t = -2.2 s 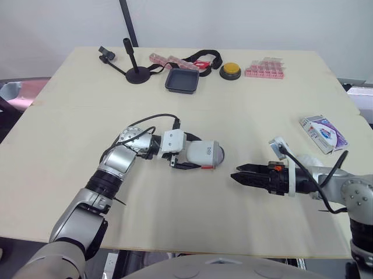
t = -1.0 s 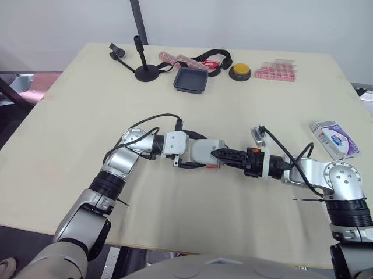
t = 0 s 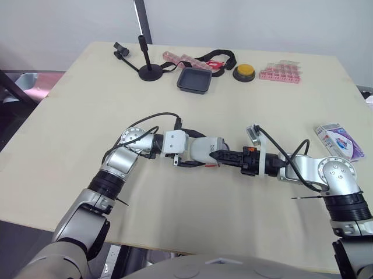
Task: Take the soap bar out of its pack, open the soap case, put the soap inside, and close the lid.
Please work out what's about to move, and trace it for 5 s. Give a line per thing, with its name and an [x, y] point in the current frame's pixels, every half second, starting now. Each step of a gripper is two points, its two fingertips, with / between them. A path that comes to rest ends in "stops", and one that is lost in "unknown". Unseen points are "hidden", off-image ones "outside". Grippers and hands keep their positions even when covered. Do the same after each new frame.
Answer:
white soap case body with red tab: [206, 151] [206, 154] [222, 157] [238, 152] [235, 150] [233, 149] [231, 149] [230, 149] [226, 148] [220, 148] [214, 149]
white soap case lid: hidden hidden [323, 173] [323, 173] [319, 170] [314, 167] [312, 165] [312, 165] hidden hidden hidden
purple soap bar: [213, 151] [213, 153] [229, 155] [244, 149] [239, 148] [235, 146] [233, 146] [233, 146] [227, 145] [220, 144] [214, 145]
left gripper: [206, 163]/[207, 138] [206, 167]/[207, 139] [202, 159]/[202, 134] [219, 159]/[217, 134] [226, 160]/[224, 134] [233, 162]/[230, 134] [236, 160]/[233, 136] [236, 158]/[234, 139] [230, 156]/[228, 139] [223, 155]/[221, 138] [217, 156]/[214, 138]
right gripper: [209, 155]/[214, 155] [208, 158]/[213, 158] [225, 163]/[226, 156] [247, 160]/[244, 143] [242, 158]/[240, 141] [238, 157]/[236, 140] [236, 157]/[234, 139] [236, 157]/[234, 139] [235, 162]/[235, 142] [234, 168]/[236, 145] [235, 173]/[240, 148]

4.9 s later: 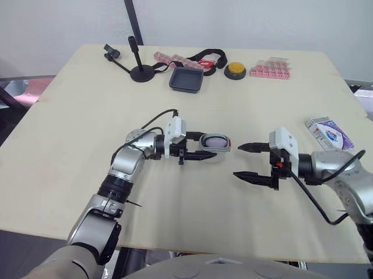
white soap case body with red tab: [215, 148] [211, 155] [213, 162] [216, 164] [218, 164] [219, 163] [220, 163] stops
white soap case lid: hidden hidden [315, 169] [308, 164] [318, 169] [318, 169] [318, 169] [318, 168] stops
purple soap bar: [215, 144] [212, 152] [214, 160] [217, 162] [218, 162] [220, 161] [221, 160] stops
left gripper: [217, 154]/[215, 137] [213, 162]/[212, 144] [214, 171]/[213, 152] [217, 173]/[215, 153] [219, 173]/[217, 154] [220, 172]/[219, 152] [221, 171]/[220, 152] stops
right gripper: [233, 173]/[237, 148] [244, 174]/[253, 148] [341, 190]/[364, 173] [347, 191]/[363, 174] [308, 170]/[325, 157] [310, 175]/[327, 162] [310, 175]/[327, 162] [310, 171]/[325, 159] [307, 161]/[317, 149] [307, 168]/[320, 158] [308, 170]/[321, 160]

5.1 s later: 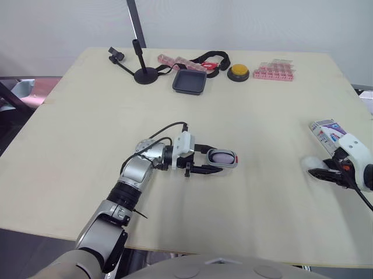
white soap case lid: [315, 167] [266, 128] [236, 147] [227, 151] stops
right gripper: [308, 171]/[322, 160] [260, 138]/[266, 119] [233, 156]/[236, 137] [225, 159]/[225, 141] [224, 159]/[224, 141] [225, 159]/[223, 141] [223, 158]/[221, 140] [226, 159]/[224, 141] [224, 159]/[223, 142] stops

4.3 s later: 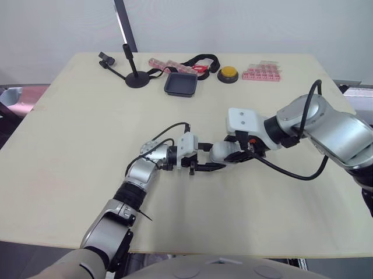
right gripper: [223, 159]/[222, 142] [223, 160]/[222, 142] [223, 161]/[221, 143] [223, 161]/[221, 143] [223, 161]/[221, 143] [223, 162]/[221, 143] [225, 177]/[222, 144] [228, 169]/[227, 142] [224, 166]/[224, 138] [220, 165]/[221, 137] [220, 160]/[221, 142]

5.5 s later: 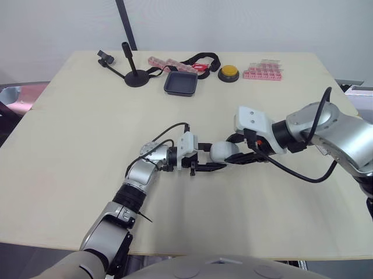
right gripper: [224, 160]/[224, 141] [224, 160]/[225, 142] [229, 166]/[229, 142] [246, 179]/[248, 152] [258, 189]/[264, 162] [256, 166]/[259, 153] [235, 144]/[235, 141] [219, 144]/[218, 142] [215, 149]/[215, 148] [217, 152]/[217, 150] [219, 155]/[219, 153]

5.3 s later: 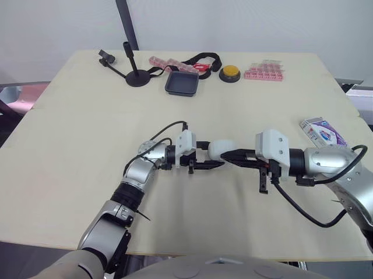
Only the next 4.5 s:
white soap case body with red tab: [223, 157] [223, 157] [223, 157] [223, 157] [223, 157] [221, 156] [213, 162] [205, 178] [203, 179] [202, 178]
white soap case lid: [223, 149] [223, 150] [223, 150] [223, 150] [223, 150] [221, 148] [214, 148] [207, 157] [206, 159] [206, 159]
left gripper: [225, 163]/[223, 146] [225, 163]/[223, 146] [225, 163]/[223, 146] [225, 163]/[223, 146] [225, 163]/[223, 146] [223, 161]/[221, 145] [216, 162]/[213, 151] [210, 170]/[207, 165] [207, 172]/[204, 164] [192, 160]/[187, 143]
right gripper: [220, 156]/[220, 155] [216, 142]/[216, 141] [219, 146]/[219, 145] [221, 150]/[221, 148] [221, 150]/[221, 148] [233, 157]/[235, 147] [250, 178]/[254, 150] [247, 192]/[251, 158] [247, 189]/[253, 157] [253, 178]/[264, 151]

